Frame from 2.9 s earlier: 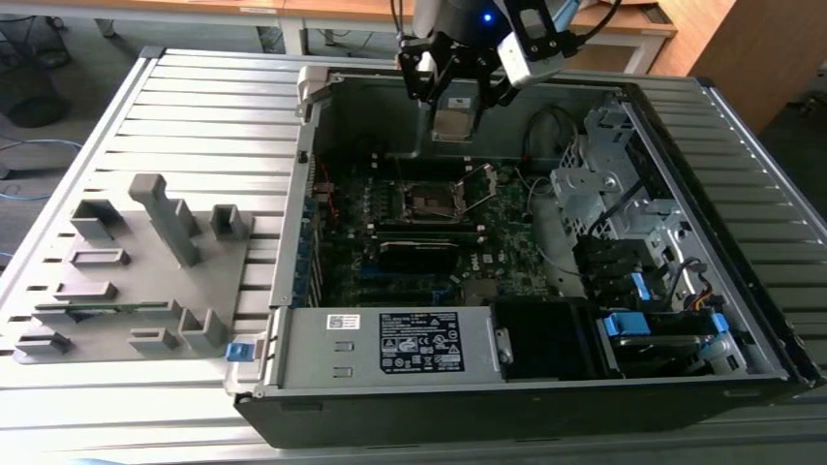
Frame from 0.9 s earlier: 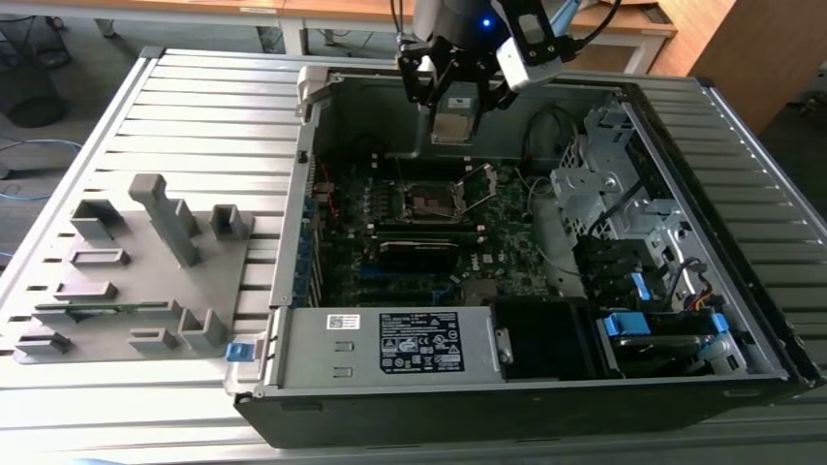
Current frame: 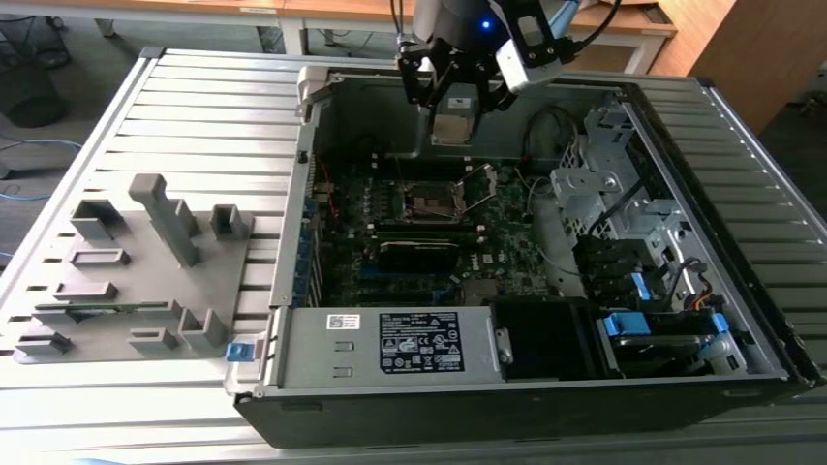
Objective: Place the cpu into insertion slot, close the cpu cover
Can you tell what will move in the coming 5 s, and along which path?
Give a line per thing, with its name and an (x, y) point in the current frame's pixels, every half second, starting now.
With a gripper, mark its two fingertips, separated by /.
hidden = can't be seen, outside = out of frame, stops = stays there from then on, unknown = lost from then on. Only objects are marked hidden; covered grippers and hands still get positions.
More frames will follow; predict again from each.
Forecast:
silver square CPU chip: (451, 129) (451, 130) (451, 130) (451, 130) (450, 134) (449, 140) (447, 146) (445, 151) (444, 157) stops
gripper: (469, 131)/(432, 128) (469, 132)/(432, 129) (468, 133)/(431, 130) (468, 133)/(431, 130) (468, 136)/(431, 134) (465, 142)/(429, 139) (464, 147)/(428, 145) (462, 152)/(427, 150) (460, 157)/(425, 155) (459, 161)/(424, 159) (458, 163)/(423, 162)

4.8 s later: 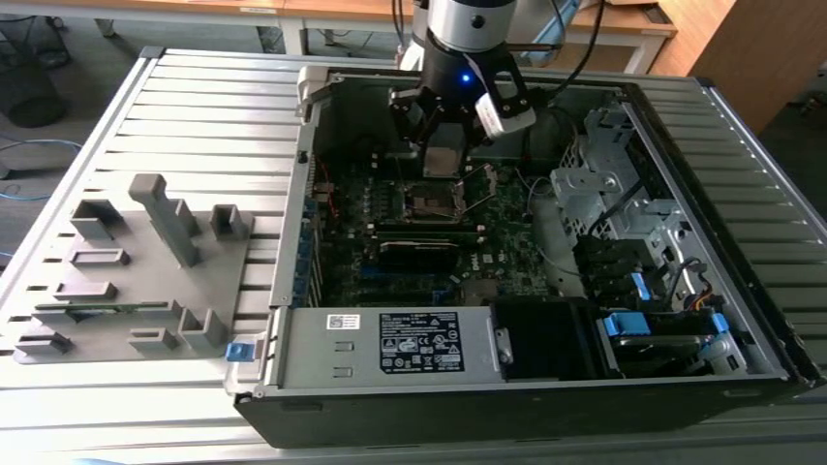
silver square CPU chip: (442, 161) (442, 162) (442, 164) (441, 167) (439, 170) (438, 173) (436, 177) (434, 181) stops
gripper: (458, 163)/(424, 161) (458, 163)/(423, 162) (458, 164)/(423, 162) (458, 168)/(423, 166) (455, 171)/(421, 170) (453, 175)/(419, 174) (451, 178)/(418, 177) stops

